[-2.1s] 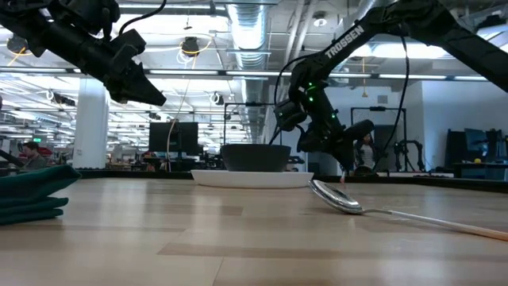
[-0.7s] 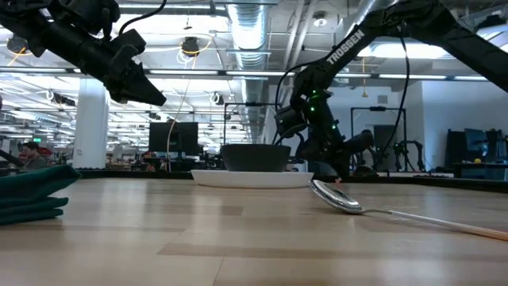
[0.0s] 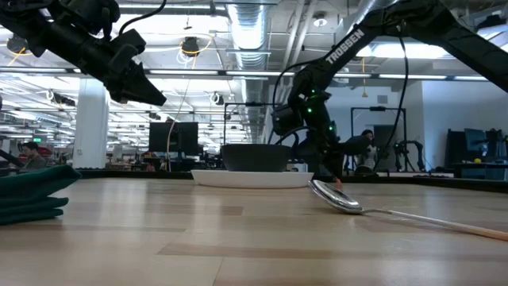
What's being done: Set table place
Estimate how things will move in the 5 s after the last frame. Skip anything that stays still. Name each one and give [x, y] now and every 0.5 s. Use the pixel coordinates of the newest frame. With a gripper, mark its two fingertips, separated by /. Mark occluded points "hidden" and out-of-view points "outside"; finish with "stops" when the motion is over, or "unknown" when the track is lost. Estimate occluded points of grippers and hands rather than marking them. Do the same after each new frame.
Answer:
orange-handled knife: [336, 181] [333, 182] [331, 182] [330, 182] [329, 182] [329, 182] [328, 182] [321, 180] stops
robot's right gripper: [339, 180]/[338, 180] [343, 179]/[341, 179] [331, 181]/[328, 181] [329, 181]/[326, 181] [329, 181]/[326, 181] [329, 181]/[326, 181] [328, 181]/[324, 180] [327, 181]/[324, 180] [328, 181]/[325, 180] [327, 181]/[324, 180] [324, 181]/[321, 180]

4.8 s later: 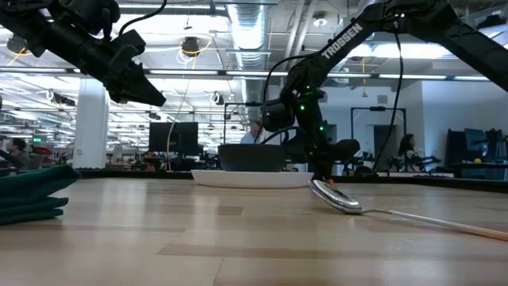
robot's left gripper: [163, 104]/[165, 101] [163, 104]/[165, 101] [163, 104]/[165, 101] [163, 104]/[165, 101] [163, 104]/[165, 101] [161, 106]/[163, 104] [164, 101]/[166, 99] [170, 91]/[172, 88] stops
robot's right gripper: [326, 181]/[323, 180] [323, 181]/[320, 180] [326, 182]/[318, 180] [330, 182]/[315, 179] [315, 152]/[304, 148] [304, 123]/[315, 122] [305, 95]/[318, 95] [337, 49]/[353, 48] [340, 116]/[358, 119] [319, 163]/[338, 169] [316, 182]/[336, 187]

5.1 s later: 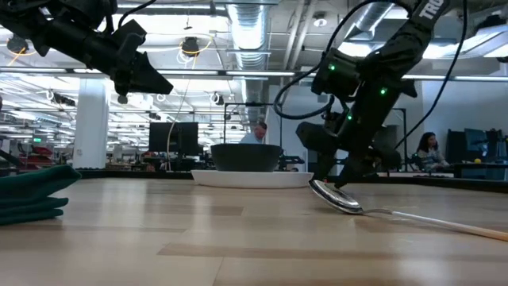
robot's right gripper: [315, 184]/[335, 188] [316, 186]/[336, 190] [321, 188]/[335, 191] [325, 188]/[332, 190] [327, 189]/[330, 189] [329, 189]/[330, 189] [346, 188]/[347, 188] [357, 184]/[358, 184] [359, 187]/[360, 186] [360, 188]/[361, 188] [357, 192]/[363, 190]

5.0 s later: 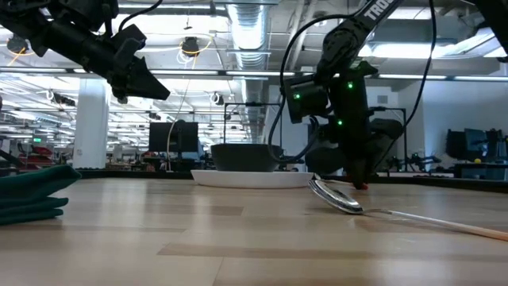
orange-handled fork: [342, 183] [342, 183] [342, 183] [337, 184] [335, 185] [335, 185] [333, 185] stops
robot's left gripper: [167, 97]/[169, 95] [166, 98]/[168, 95] [166, 98]/[168, 96] [166, 98]/[168, 96] [165, 101]/[166, 98] [162, 105]/[164, 103] stops
robot's right gripper: [357, 192]/[363, 190] [357, 195]/[363, 192] [358, 197]/[364, 194] [348, 192]/[354, 190] [341, 192]/[355, 188] [335, 194]/[352, 190] [332, 195]/[348, 192] [331, 194]/[347, 192] [332, 195]/[350, 192] [331, 195]/[347, 193] [332, 195]/[345, 193]

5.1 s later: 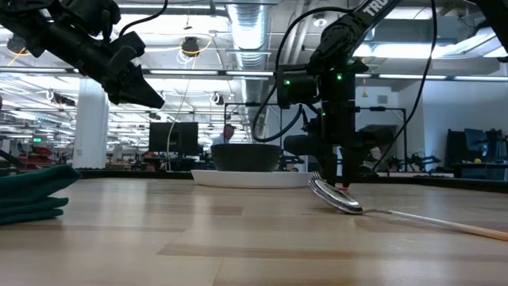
robot's left gripper: [161, 106]/[163, 104] [161, 106]/[163, 104] [161, 107]/[162, 105] [161, 107]/[162, 104] [161, 106]/[163, 104] [166, 100]/[167, 97] [164, 102]/[166, 99] [164, 102]/[165, 100] [157, 112]/[158, 110] [156, 113]/[157, 111] [152, 118]/[153, 116]
robot's right gripper: [332, 195]/[345, 193] [321, 191]/[339, 189] [321, 190]/[338, 188] [319, 189]/[337, 187] [310, 151]/[326, 148] [314, 77]/[320, 73] [350, 53]/[359, 53] [337, 85]/[346, 92] [424, 149]/[431, 156] [408, 135]/[417, 146] [395, 198]/[406, 198]

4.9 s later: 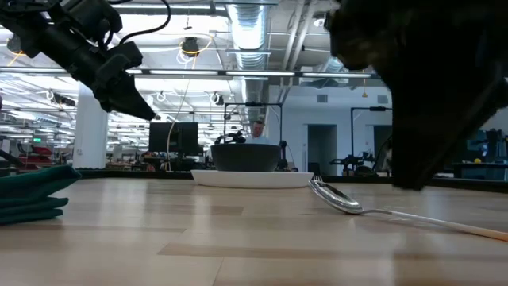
orange-handled spoon: [408, 214] [408, 214] [406, 213] [394, 207] [379, 200] [379, 200] [379, 200] [380, 199] [369, 180] [310, 75] [282, 68]
robot's left gripper: [152, 118]/[153, 115] [150, 120]/[151, 118] [150, 120]/[151, 117] [150, 120]/[152, 117] [147, 124]/[148, 121] [144, 126]/[145, 124] stops
robot's right gripper: [398, 183]/[409, 186] [391, 230]/[402, 226] [395, 229]/[396, 229] [377, 195]/[378, 195] [339, 128]/[340, 128] [319, 146]/[328, 152] [330, 208]/[343, 206] [339, 208]/[342, 208] [333, 188]/[334, 188] [298, 86]/[298, 86] [270, 72]/[271, 73]

